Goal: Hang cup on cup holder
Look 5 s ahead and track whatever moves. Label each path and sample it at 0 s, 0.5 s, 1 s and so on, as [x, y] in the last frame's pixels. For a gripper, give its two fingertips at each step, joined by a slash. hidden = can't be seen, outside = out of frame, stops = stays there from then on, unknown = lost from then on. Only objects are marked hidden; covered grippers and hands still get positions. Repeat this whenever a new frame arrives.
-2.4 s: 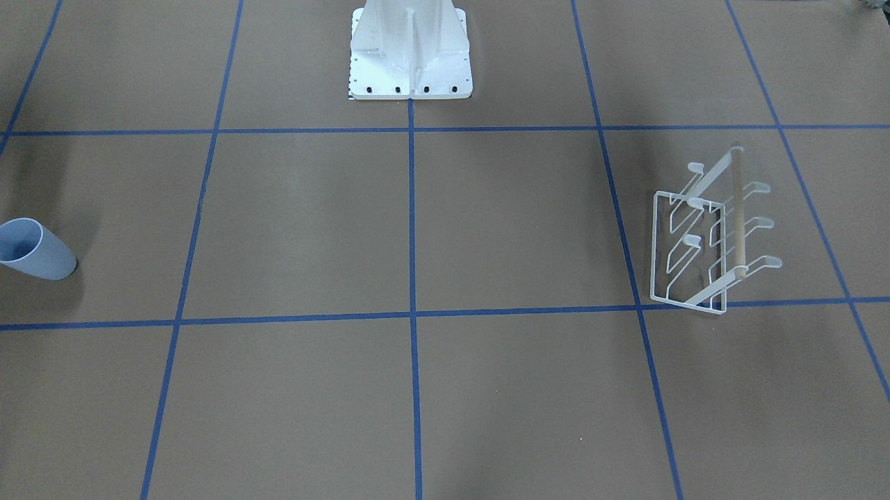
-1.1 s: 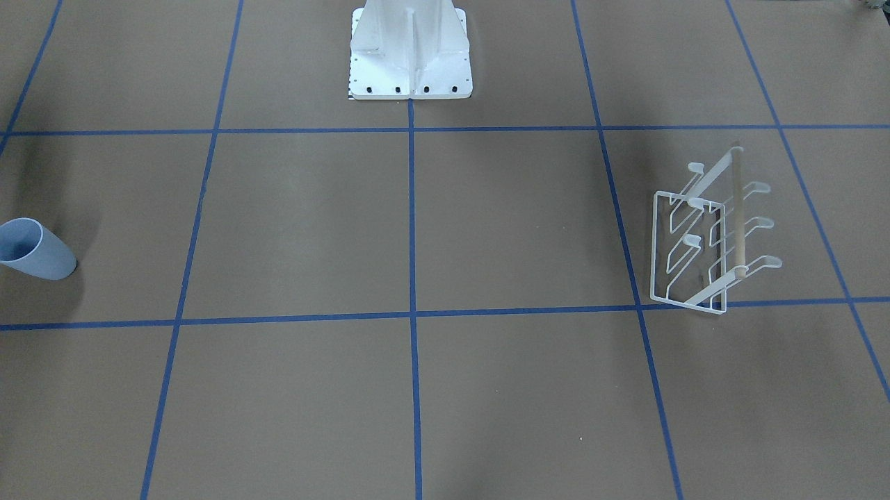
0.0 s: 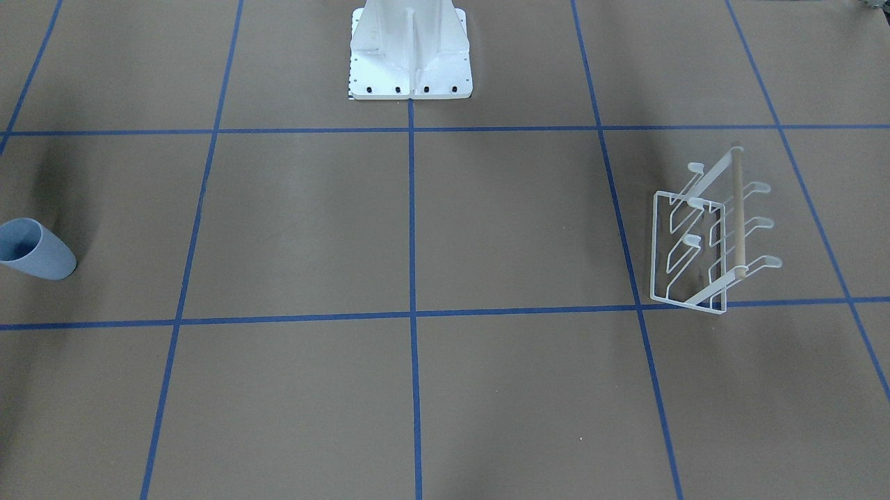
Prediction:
light blue cup: [36, 249] [36, 249] [36, 249] [40, 247] [47, 244] [65, 237] [107, 221] [165, 183] [231, 141] [314, 88] [349, 56]
robot's left gripper: outside outside outside outside outside outside outside outside/[889, 227] [840, 221]/[811, 198] [743, 183]/[733, 153] [606, 128]/[606, 90]
robot's right gripper: outside [4, 242]/outside [16, 249]/outside [30, 249]/outside [21, 258]/[14, 261] [36, 247]/[33, 248] [78, 231]/[76, 232] [150, 198]/[148, 199] [207, 154]/[206, 156] [295, 105]/[294, 107] [348, 65]/[348, 67]

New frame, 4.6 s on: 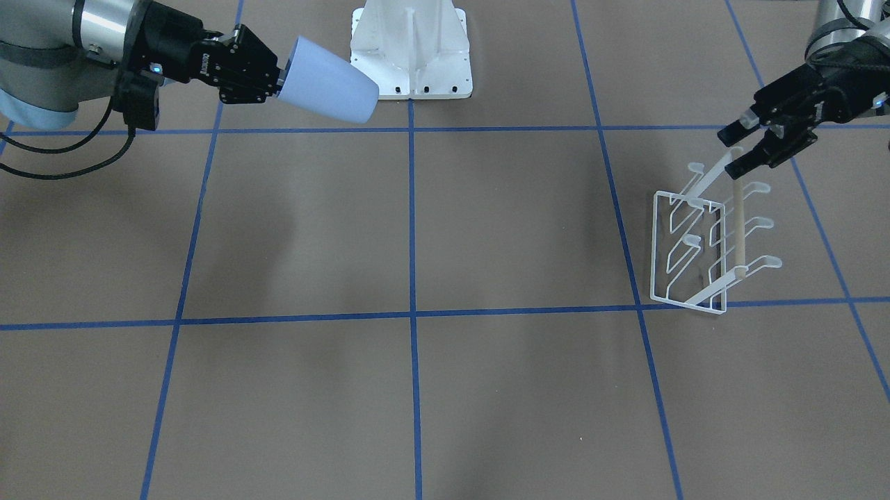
light blue cup: [327, 81] [353, 51] [379, 22] [394, 5] [397, 1] [396, 1] [395, 1] [398, 1] [400, 0] [468, 51] [569, 125]
robot's left gripper: [725, 175]/[717, 144] [590, 122]/[591, 83] [532, 94]/[535, 52] [473, 70]/[478, 26] [446, 52]/[450, 7] [430, 36]/outside [424, 21]/outside [421, 12]/outside [426, 4]/outside [486, 65]/[486, 29] [592, 143]/[580, 117]
robot's right gripper: [308, 98]/[307, 100] [351, 59]/[350, 61] [368, 30]/[368, 33] [383, 13]/[383, 15] [386, 8]/[386, 11] [385, 11]/[385, 13] [384, 12]/[384, 16] outside/[379, 24] [343, 3]/[344, 59] [265, 95]/[259, 147] [164, 207]/[137, 248]

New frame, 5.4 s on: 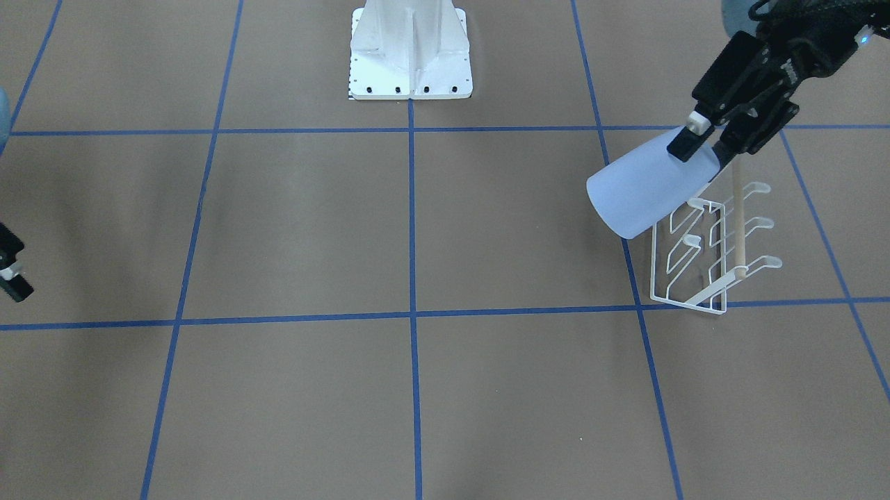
light blue cup: [651, 186] [718, 199] [757, 212] [743, 222] [727, 228] [711, 234] [698, 241] [687, 248] [679, 253] stops
robot's left gripper: [699, 178]/[675, 160] [777, 185]/[736, 175] [821, 202]/[772, 198] [785, 214]/[739, 212] [762, 219]/[717, 217] [749, 229]/[705, 228] [737, 241]/[695, 240] [745, 240]/[689, 238] [810, 232]/[745, 225] outside/[838, 210] outside
robot's right gripper: [35, 299]/outside outside outside outside outside outside outside outside outside outside outside

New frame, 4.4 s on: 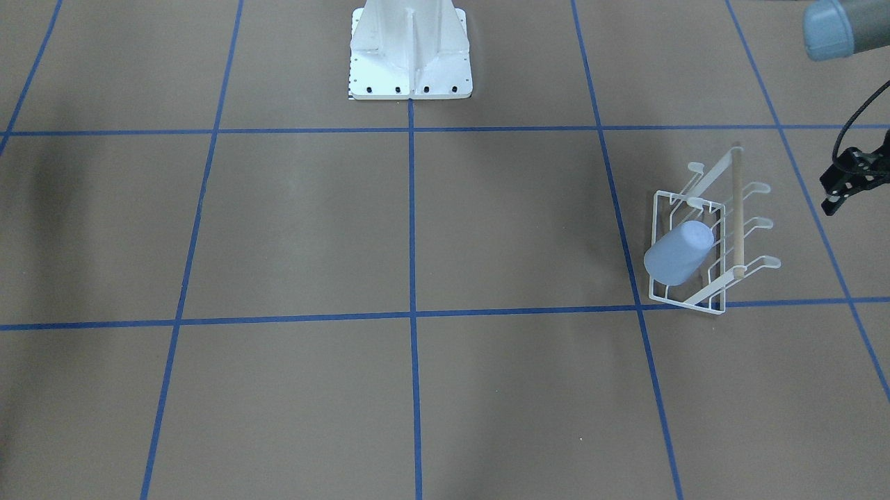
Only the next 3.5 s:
robot's left gripper: outside/[828, 211] outside outside outside stops

